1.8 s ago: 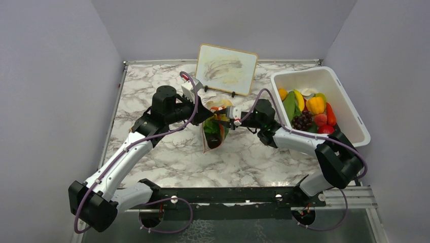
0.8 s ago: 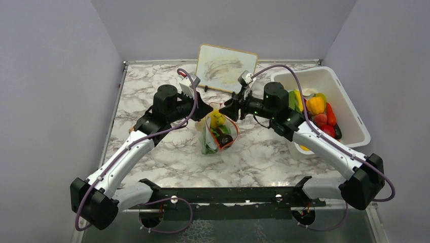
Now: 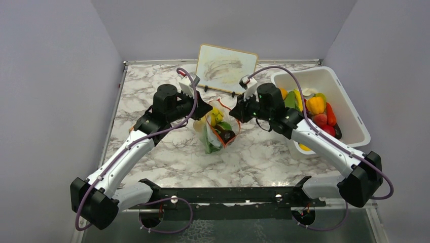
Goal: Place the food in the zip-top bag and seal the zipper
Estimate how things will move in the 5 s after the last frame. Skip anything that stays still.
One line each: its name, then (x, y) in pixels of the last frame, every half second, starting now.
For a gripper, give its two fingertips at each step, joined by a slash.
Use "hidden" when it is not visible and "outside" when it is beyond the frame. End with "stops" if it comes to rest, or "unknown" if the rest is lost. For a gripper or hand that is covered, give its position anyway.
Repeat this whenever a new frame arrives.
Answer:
clear zip-top bag with red zipper: (217, 128) (213, 127) (212, 128) (213, 130) (212, 131) stops
green lettuce head: (212, 138) (206, 137) (204, 138) (203, 139) stops
dark purple round fruit: (227, 136) (219, 137) (218, 139) (220, 142) (220, 143) (220, 144) (219, 146) stops
small green vegetable: (223, 127) (216, 126) (215, 128) (217, 131) (217, 132) stops
robot's left gripper: (212, 106)/(212, 106) (204, 104)/(204, 104) (209, 108)/(209, 108) (212, 111)/(212, 111) stops
robot's right gripper: (230, 113)/(230, 112) (225, 111)/(225, 110) (226, 107)/(233, 104) (248, 76)/(260, 76) (282, 76)/(295, 79) (283, 88)/(296, 90) (277, 95)/(291, 96) (277, 93)/(288, 93) (276, 93)/(289, 94) (276, 93)/(286, 94) (280, 94)/(288, 95)

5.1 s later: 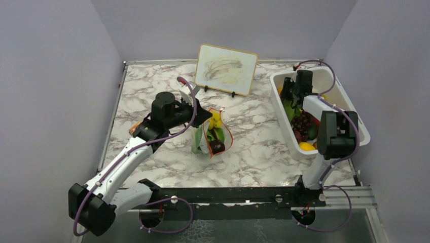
orange mango: (282, 91) (284, 91) (284, 91) (284, 91) (284, 91) (283, 91) (281, 85) (262, 83) (244, 104) (223, 121) (217, 122)
dark purple round fruit: (217, 147) (218, 145) (214, 145) (212, 145) (213, 145) (215, 142) (216, 139) (216, 139) (216, 139) (217, 140) (221, 139)
robot's left gripper: (212, 113)/(212, 113) (212, 112)/(212, 112) (212, 109)/(212, 109) (211, 109)/(211, 109) (210, 109)/(210, 109) (210, 106)/(210, 106) (210, 105)/(210, 105) (209, 104)/(209, 104) (209, 104)/(209, 104) (211, 105)/(211, 105) (212, 106)/(212, 106)
robot's right gripper: (281, 93)/(288, 94) (278, 91)/(292, 95) (278, 92)/(288, 94) (275, 91)/(287, 93) (276, 92)/(286, 93) (281, 86)/(292, 87) (283, 81)/(294, 82) (261, 80)/(273, 77) (243, 104)/(250, 96) (222, 122)/(226, 112) (214, 122)/(219, 113)

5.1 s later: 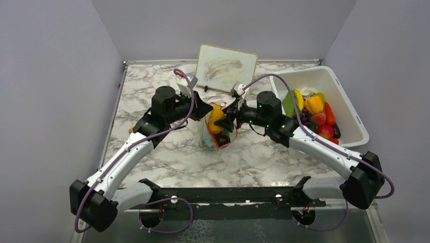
clear zip-top bag with red zipper: (216, 127) (214, 124) (217, 125) (215, 125) (216, 127) (217, 128) (221, 120) (222, 116) (223, 117) (223, 123) (221, 129)
orange mango: (216, 121) (222, 117) (224, 117) (222, 120) (222, 123) (222, 125) (220, 120) (220, 116) (222, 118) (222, 124) (219, 132)
yellow banana bunch: (214, 114) (204, 117) (207, 119) (206, 117) (207, 118) (210, 118) (222, 111) (222, 105) (223, 107) (220, 115) (214, 123)
green lettuce head: (210, 136) (210, 134) (216, 136) (210, 135) (211, 136) (212, 137) (219, 134) (219, 129) (220, 130) (221, 134) (222, 135)
dark purple round fruit: (222, 138) (230, 130) (234, 131) (231, 133) (231, 135) (231, 137) (226, 133) (223, 129) (225, 131) (227, 136) (229, 142)
robot's left gripper: (213, 107)/(213, 107) (215, 106)/(215, 106) (216, 105)/(216, 105) (216, 108)/(216, 108) (215, 109)/(215, 109) (215, 109)/(215, 109) (214, 102)/(214, 102) (208, 98)/(208, 98) (216, 101)/(216, 101) (217, 101)/(217, 101) (217, 103)/(222, 106)
robot's right gripper: (215, 121)/(221, 111) (220, 119)/(228, 110) (222, 117)/(229, 108) (217, 122)/(225, 115) (222, 121)/(234, 109) (231, 125)/(240, 119) (231, 116)/(231, 115) (234, 108)/(235, 107) (230, 112)/(231, 111) (232, 112)/(233, 112) (229, 115)/(229, 114)

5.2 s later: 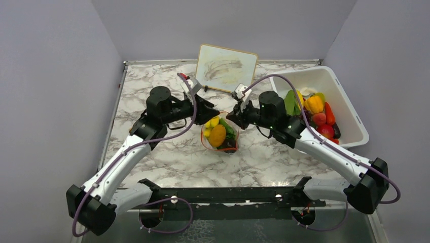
clear zip-top bag with red zipper: (220, 132) (228, 134) (232, 132) (233, 132) (233, 132) (232, 131) (232, 131) (232, 130) (231, 130) (231, 134) (230, 138)
orange mango: (218, 135) (230, 138) (235, 136) stops
yellow banana bunch: (212, 127) (214, 132) (217, 132) (217, 132) (217, 131) (217, 130) (216, 130) (216, 129) (216, 129) (216, 135) (216, 138)
green lettuce head: (222, 136) (230, 135) (233, 133) (234, 133) (234, 133) (234, 133) (233, 133) (233, 133) (232, 133) (232, 137) (232, 142)
dark purple round fruit: (229, 144) (245, 137) (250, 133) (251, 132) (251, 132) (251, 132) (251, 132) (251, 132) (250, 133) (250, 135) (251, 138)
small green vegetable: (228, 130) (232, 127) (235, 124) (236, 123) (235, 123) (235, 123) (235, 123) hidden hidden hidden hidden
robot's left gripper: (215, 105)/(219, 111) (207, 119)/(210, 129) (215, 127)/(216, 137) (218, 123)/(219, 131) (218, 128)/(218, 129) (217, 129)/(217, 129) (217, 127)/(217, 127) (217, 127)/(217, 127) (217, 127)/(217, 127) (216, 127)/(216, 127) (214, 126)/(214, 126)
robot's right gripper: (226, 116)/(227, 115) (228, 109)/(228, 108) (228, 111)/(228, 110) (227, 111)/(228, 111) (227, 111)/(227, 111) (228, 116)/(233, 105) (223, 129)/(224, 118) (218, 128)/(219, 120) (214, 130)/(214, 125) (217, 126)/(217, 125) (222, 126)/(222, 124)

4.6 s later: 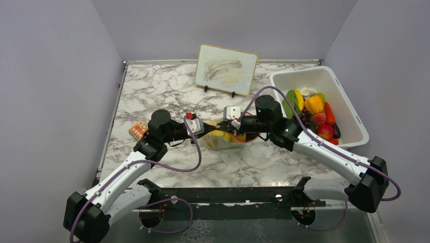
clear zip-top bag with red zipper: (230, 134) (230, 138) (232, 141) (229, 142) (227, 141) (227, 136) (225, 134) (222, 129) (222, 128) (220, 130) (210, 139)
orange mango: (239, 135) (238, 137) (237, 139) (233, 139) (231, 136) (231, 131) (229, 127) (226, 123) (224, 122) (222, 124) (212, 133)
yellow banana bunch: (216, 136) (215, 138) (216, 140) (212, 141) (209, 139) (210, 134) (209, 131) (207, 125) (207, 124) (205, 126) (195, 135)
green lettuce head: (232, 138) (232, 143) (233, 146) (231, 148) (230, 147) (231, 142) (230, 142) (228, 137) (227, 135) (224, 138) (215, 148)
dark purple round fruit: (250, 135) (251, 138) (251, 142) (248, 145) (246, 144) (246, 138) (244, 136) (241, 133) (239, 132) (237, 134) (226, 144)
small green vegetable: hidden hidden hidden hidden hidden hidden hidden (234, 124) (234, 123) (231, 125) (227, 129)
robot's left gripper: (216, 127)/(216, 127) (214, 126)/(214, 126) (213, 121)/(216, 132) (217, 128)/(217, 128) (211, 121)/(211, 121) (206, 118)/(206, 118) (201, 113)/(201, 113) (196, 109)/(196, 109) (192, 106)/(192, 106) (192, 107)/(192, 107) (183, 118)/(183, 118)
robot's right gripper: (217, 126)/(217, 125) (223, 125)/(223, 124) (222, 130)/(222, 129) (219, 131)/(219, 130) (223, 126)/(224, 124) (229, 125)/(229, 124) (235, 125)/(236, 124) (243, 128)/(243, 126) (253, 131)/(254, 130) (254, 131)/(254, 130) (243, 153)/(243, 151)

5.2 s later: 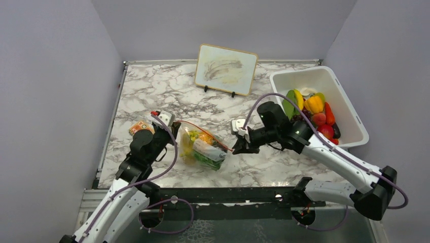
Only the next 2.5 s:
clear zip-top bag with red zipper: (204, 146) (208, 131) (215, 129) stops
orange mango: (206, 138) (206, 122) hidden hidden hidden hidden
yellow banana bunch: (189, 143) (193, 131) (200, 125) stops
green lettuce head: (209, 154) (211, 139) (216, 136) stops
dark purple round fruit: (219, 149) (218, 132) hidden hidden hidden hidden
robot's left gripper: (180, 122)/(180, 122) (174, 100)/(186, 103) (171, 98)/(192, 101) (183, 125)/(194, 125) (179, 129)/(191, 125) (166, 110)/(186, 111)
robot's right gripper: (233, 152)/(232, 150) (231, 125)/(235, 116) (231, 125)/(241, 111) (228, 142)/(232, 140) (230, 137)/(237, 133) (239, 124)/(254, 116)

